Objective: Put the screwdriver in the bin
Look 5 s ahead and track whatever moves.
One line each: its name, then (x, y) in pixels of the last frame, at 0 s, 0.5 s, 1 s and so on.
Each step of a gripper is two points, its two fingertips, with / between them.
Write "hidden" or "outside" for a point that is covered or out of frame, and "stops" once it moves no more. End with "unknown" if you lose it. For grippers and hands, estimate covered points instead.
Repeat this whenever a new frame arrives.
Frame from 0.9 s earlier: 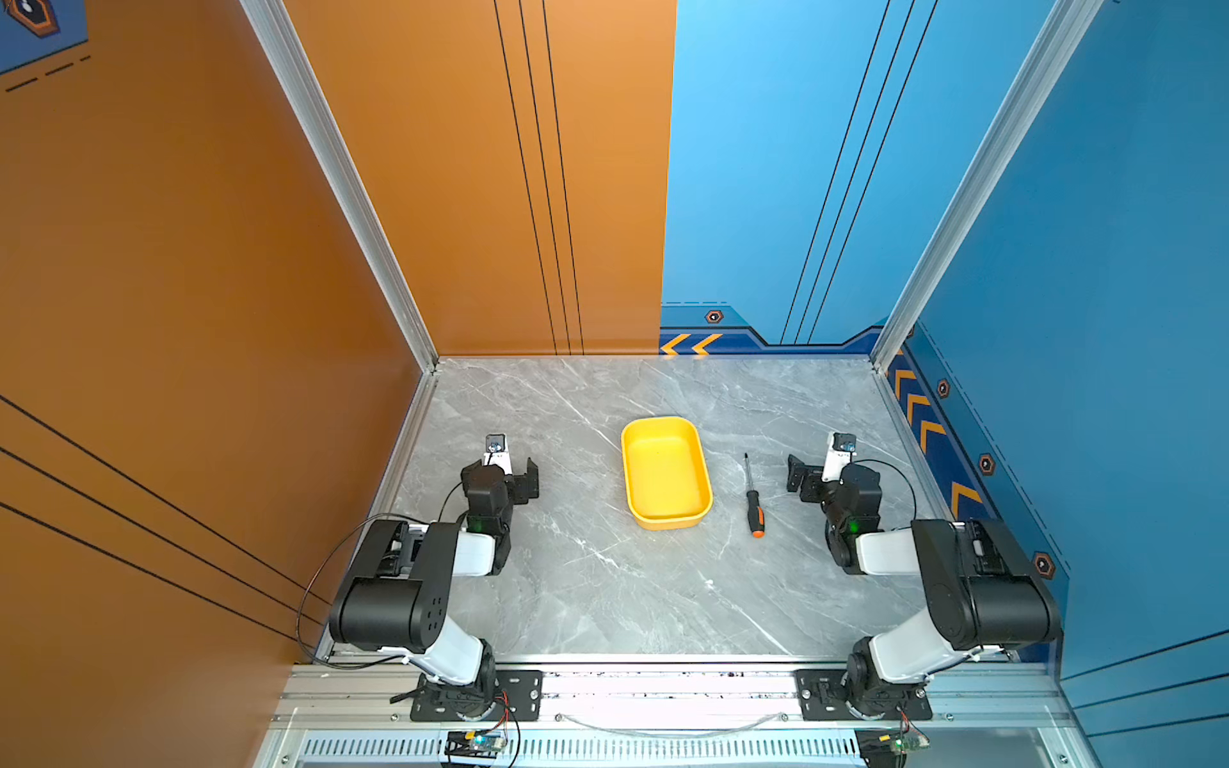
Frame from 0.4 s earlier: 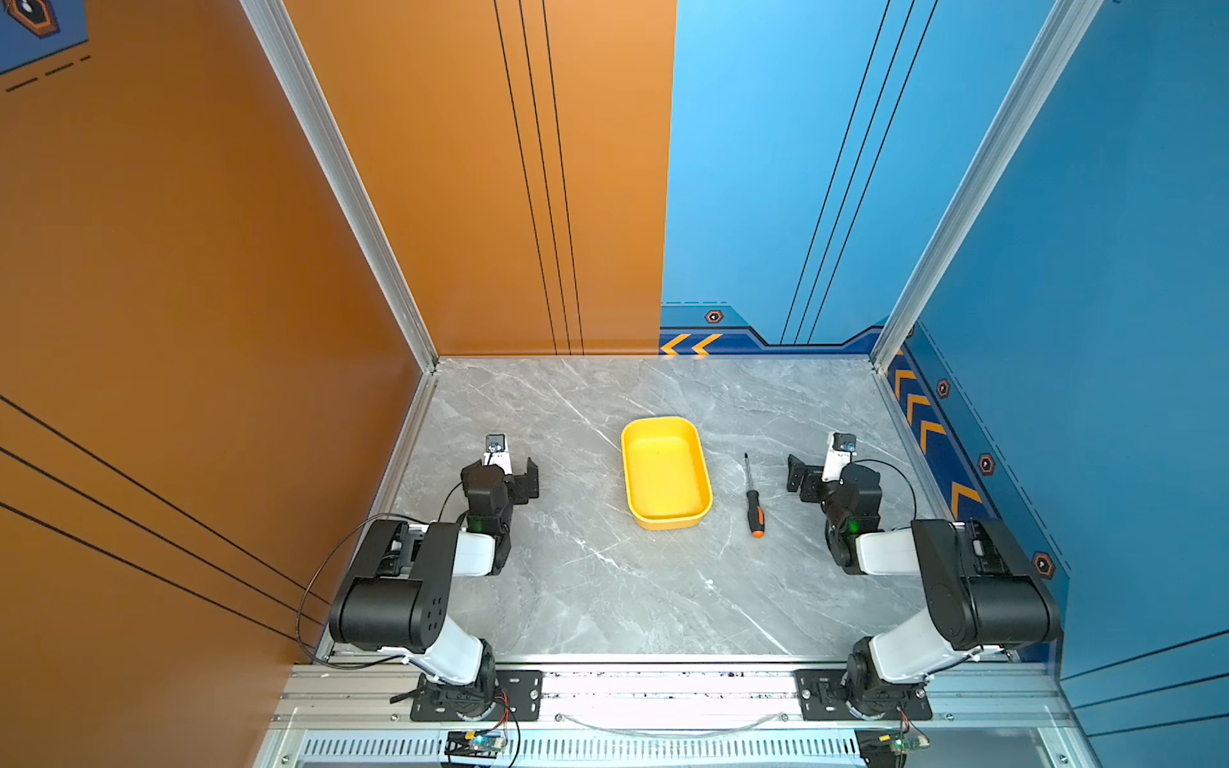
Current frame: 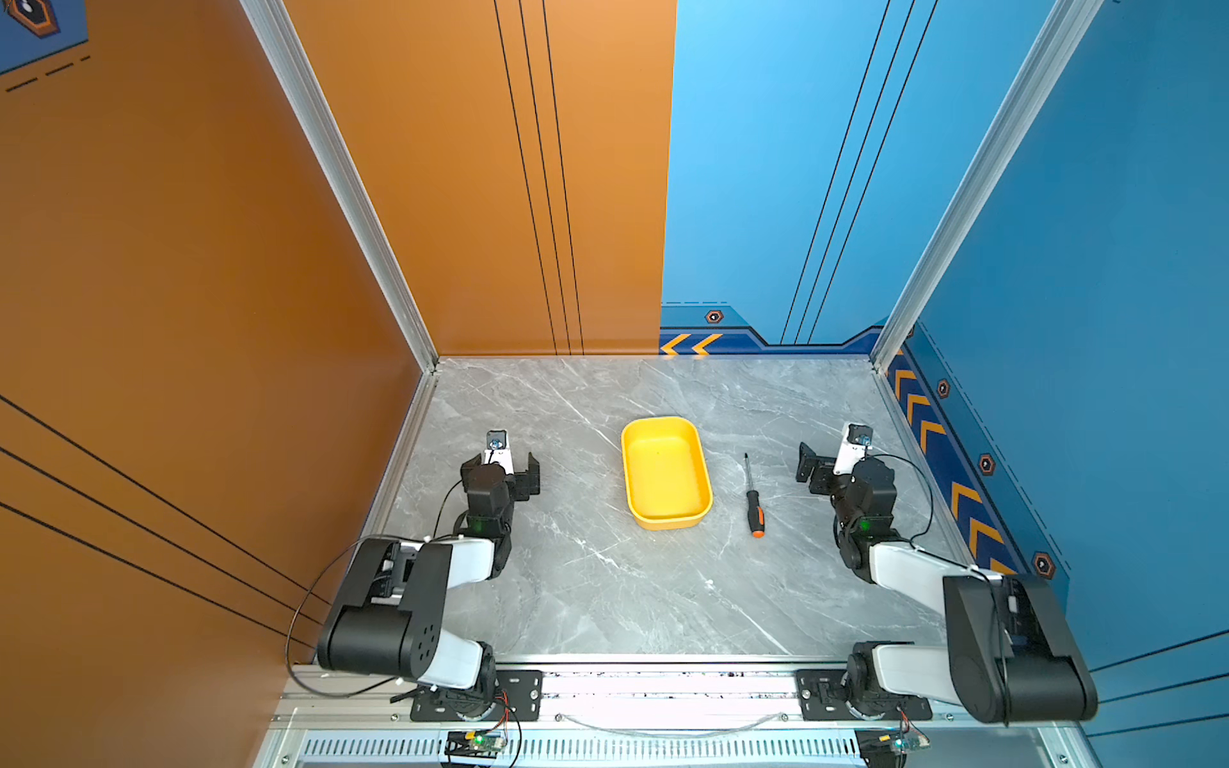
black and orange screwdriver: (753, 499) (753, 499) (753, 499) (753, 499) (753, 499) (750, 499) (749, 467) (694, 449) (659, 457) (659, 470) (659, 478)
left gripper: (480, 453)/(530, 451) (512, 452)/(565, 450) (525, 470)/(575, 469) stops
right gripper: (801, 442)/(853, 445) (761, 467)/(811, 466) (736, 495)/(783, 493) (733, 506)/(776, 504) (738, 508)/(771, 506) (742, 509)/(762, 507) (740, 484)/(759, 482) (686, 471)/(705, 469) (649, 478)/(670, 476) (649, 487)/(668, 485) (649, 494)/(668, 492)

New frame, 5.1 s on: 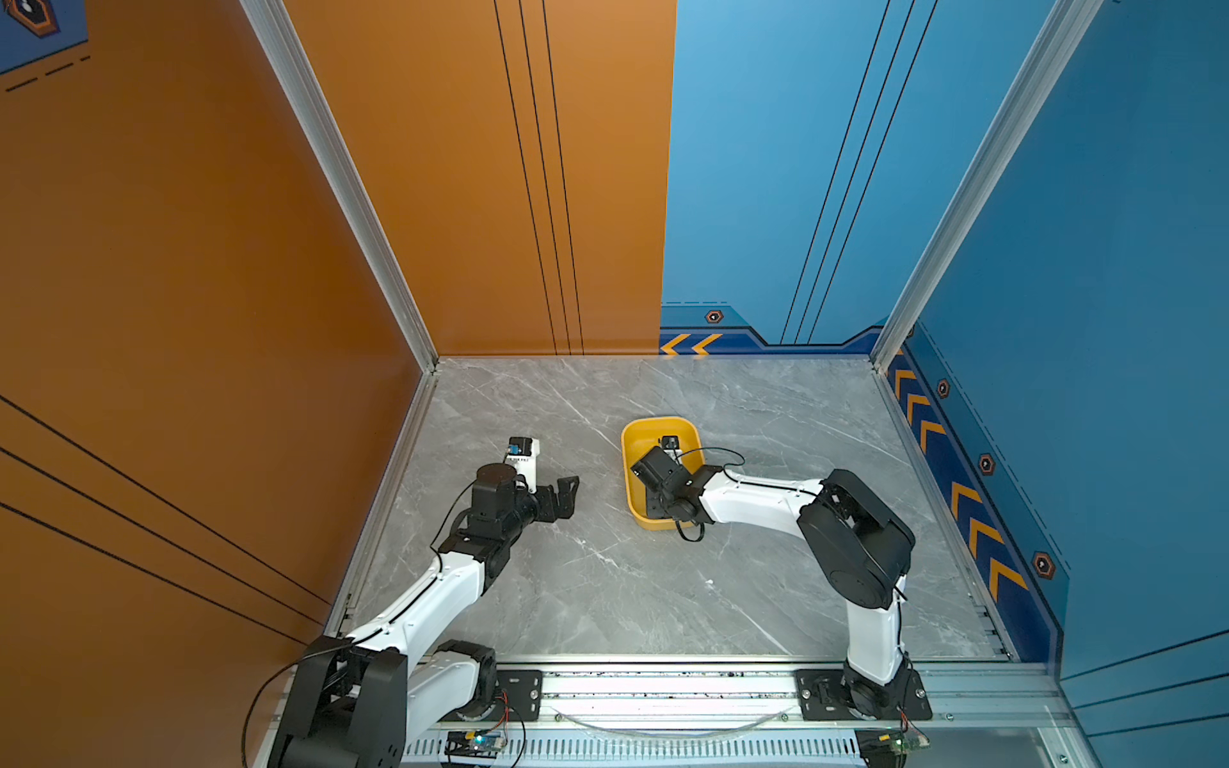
left gripper: (528, 476)/(578, 476) (528, 476)/(578, 476) (530, 478)/(580, 478) (528, 478)/(578, 478) (494, 461)/(547, 461) (490, 465)/(540, 465) (483, 458)/(533, 456) stops
right gripper: (649, 495)/(668, 493) (643, 495)/(674, 493) (651, 476)/(688, 474) (764, 474)/(810, 472) (801, 470)/(853, 472) (808, 472)/(856, 478) (802, 456)/(850, 460) (798, 449)/(846, 453) stops

